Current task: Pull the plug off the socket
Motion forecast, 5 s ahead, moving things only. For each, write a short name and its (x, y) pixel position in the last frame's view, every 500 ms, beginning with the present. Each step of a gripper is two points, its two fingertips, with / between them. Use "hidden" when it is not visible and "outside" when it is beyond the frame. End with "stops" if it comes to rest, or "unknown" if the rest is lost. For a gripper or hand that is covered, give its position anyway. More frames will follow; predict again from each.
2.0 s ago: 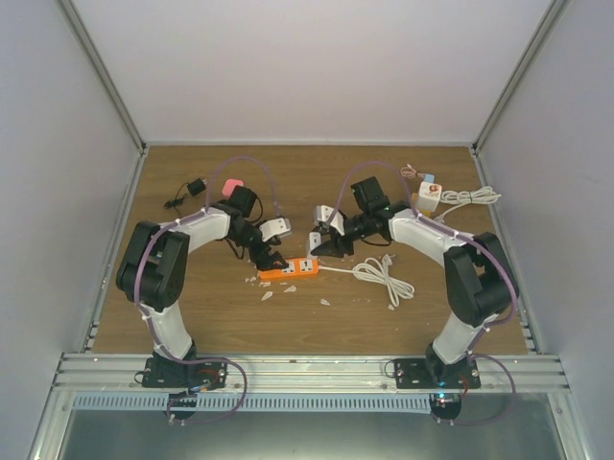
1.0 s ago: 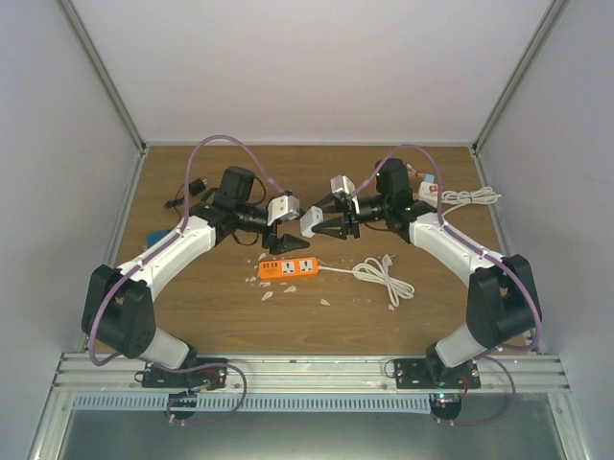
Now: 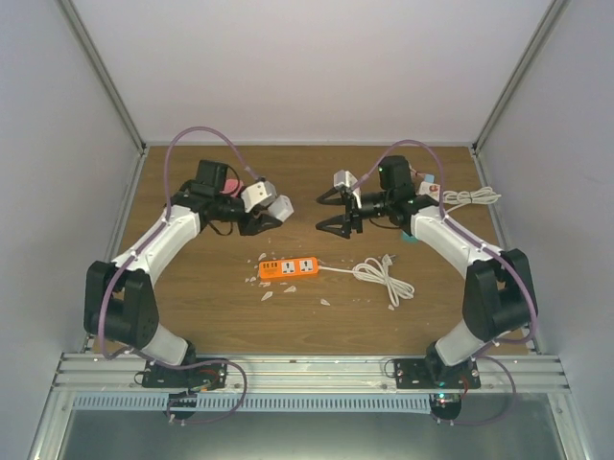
white plug adapter: (280, 208) (225, 216) (211, 218) (210, 218) (209, 218) (208, 218) (208, 218) (208, 218) (208, 218) hidden hidden
orange power strip: (289, 267) (289, 267) (289, 267) (289, 267) (298, 267) (308, 267) (335, 267) (369, 267) (388, 268) stops
robot's left gripper: (275, 207)/(280, 222) (213, 219)/(222, 229) (200, 220)/(210, 230) (196, 216)/(215, 234) (196, 195)/(219, 214) (230, 194)/(249, 216) (261, 201)/(275, 227) (271, 206)/(284, 233) (272, 208)/(285, 234) (272, 210)/(285, 236) (266, 200)/(284, 223)
robot's right gripper: (317, 226)/(317, 201) (326, 243)/(329, 221) (346, 270)/(350, 248) (354, 275)/(358, 254) (356, 277)/(358, 265) (369, 277)/(369, 271) (404, 284)/(405, 278) (440, 284)/(441, 278) (457, 287)/(459, 275) (458, 254)/(474, 229) (446, 210)/(477, 202)

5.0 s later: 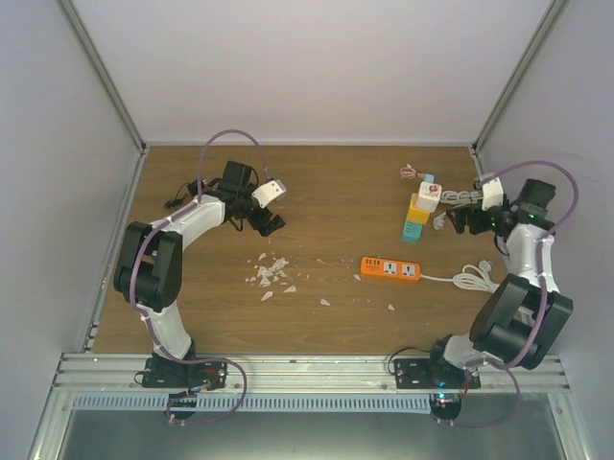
teal power strip: (416, 215) (416, 215) (416, 215) (416, 215) (400, 217) (381, 220) (356, 231) (327, 250) (316, 264) stops
light blue plug: (428, 179) (428, 179) (428, 179) (430, 179) (408, 182) (381, 186) (348, 199) (311, 225) (298, 245) stops
white charger with pink cable: hidden hidden hidden hidden hidden hidden (345, 208) (310, 234) (297, 253) stops
white cube adapter with picture: (429, 195) (429, 195) (429, 195) (430, 195) (412, 197) (391, 198) (363, 205) (330, 221) (317, 238) stops
yellow cube adapter: (419, 209) (419, 209) (420, 209) (422, 210) (405, 211) (384, 213) (358, 221) (328, 240) (317, 255) stops
robot's left gripper: (266, 201)/(284, 224) (264, 199)/(283, 222) (263, 194)/(284, 216) (259, 192)/(280, 213) (252, 190)/(274, 210) (250, 190)/(272, 209) (247, 192)/(267, 211) (258, 202)/(269, 227) (277, 229)/(279, 255) (295, 235)/(295, 255) (298, 240)/(298, 249)
robot's right gripper: (447, 212)/(478, 203) (429, 187)/(463, 189) (420, 189)/(454, 194) (420, 192)/(447, 196) (423, 193)/(445, 197) (400, 193)/(421, 189) (352, 207)/(365, 193) (323, 233)/(325, 215) (313, 251)/(310, 231) stops

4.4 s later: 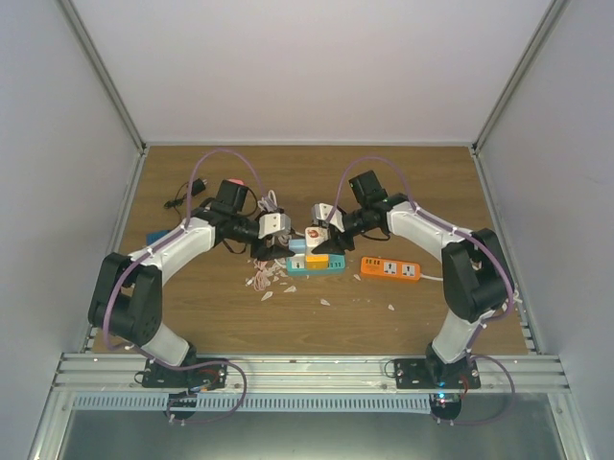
light blue plug: (297, 246) (295, 246) (292, 246) (277, 243) (232, 235) (207, 240) (203, 238) (198, 235) (196, 234) hidden hidden
robot's left gripper: (294, 233)/(294, 254) (298, 239)/(298, 251) (293, 240)/(293, 249) (273, 235)/(274, 243) (224, 227)/(227, 235) (205, 238)/(209, 243) (198, 234)/(204, 241) (189, 228)/(199, 236) (190, 216)/(202, 228) (257, 223)/(262, 245) (291, 243)/(291, 263)

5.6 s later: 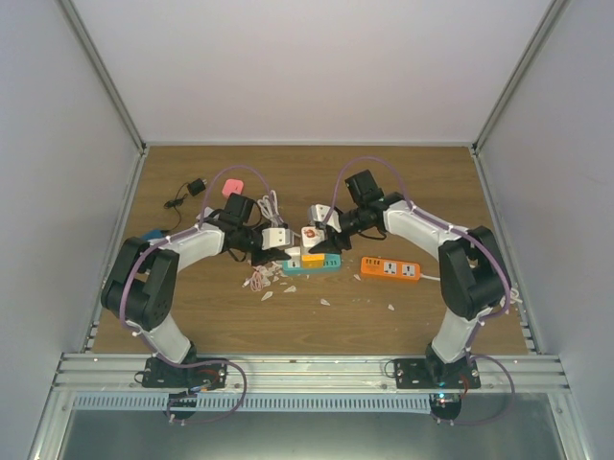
white charger with pink cable: (293, 253) (288, 253) (260, 249) (227, 256) (209, 264) (209, 270) stops
robot's left gripper: (288, 248)/(288, 256) (282, 248)/(282, 256) (255, 245)/(256, 253) (219, 252)/(221, 260) (204, 258)/(206, 266) (202, 253)/(207, 273) (222, 229)/(229, 257) (263, 224)/(267, 258) (298, 221)/(299, 255) (309, 225)/(309, 255) (312, 232)/(312, 254)
robot's right gripper: (311, 252)/(308, 232) (308, 251)/(305, 231) (309, 250)/(306, 230) (309, 250)/(306, 230) (309, 250)/(306, 230) (309, 250)/(306, 230) (310, 250)/(306, 230) (319, 261)/(316, 231) (335, 264)/(335, 234) (321, 266)/(322, 234) (311, 270)/(313, 239)

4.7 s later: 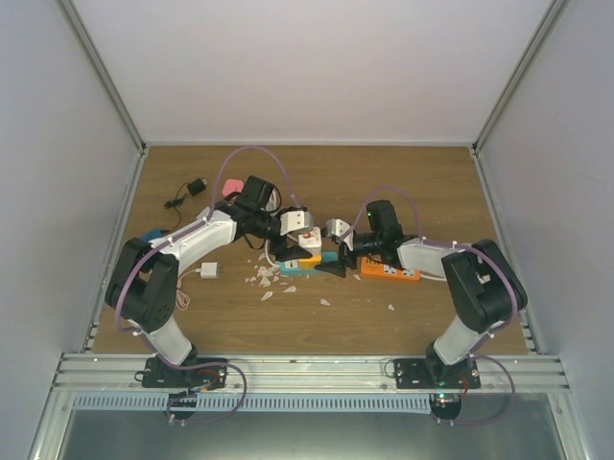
white cube adapter with picture: (310, 241) (310, 242) (309, 242) (307, 241) (304, 240) (300, 237) (297, 235) (296, 230) (295, 225) hidden hidden
robot's left gripper: (311, 230)/(311, 257) (312, 233)/(312, 253) (312, 233)/(312, 253) (307, 231)/(308, 250) (305, 231)/(305, 251) (301, 230)/(302, 249) (298, 227)/(298, 247) (292, 225)/(292, 244) (298, 224)/(296, 246) (268, 215)/(269, 237) (237, 281)/(234, 301)
robot's right gripper: (315, 267)/(317, 235) (311, 268)/(313, 241) (311, 267)/(312, 247) (309, 266)/(309, 246) (307, 266)/(307, 245) (306, 265)/(306, 245) (303, 263)/(303, 243) (300, 262)/(299, 241) (303, 265)/(303, 245) stops

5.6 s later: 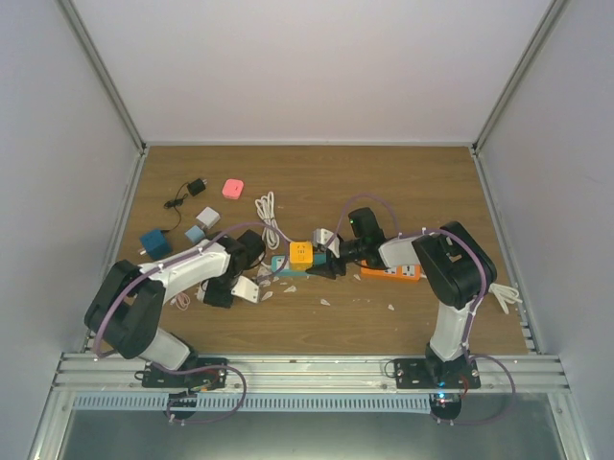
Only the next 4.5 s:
yellow cube adapter: (301, 256) (301, 256) (301, 256) (301, 257) (300, 256) (298, 255) (297, 257) (299, 259) (282, 247) (265, 237)
robot's left gripper: (220, 284)/(215, 304) (263, 250)/(260, 283) (296, 238)/(296, 271) (306, 242)/(304, 270) (301, 236)/(300, 266) (301, 245)/(300, 265) (298, 244)/(297, 264) (301, 246)/(300, 266) (285, 233)/(285, 252) (254, 226)/(256, 245)

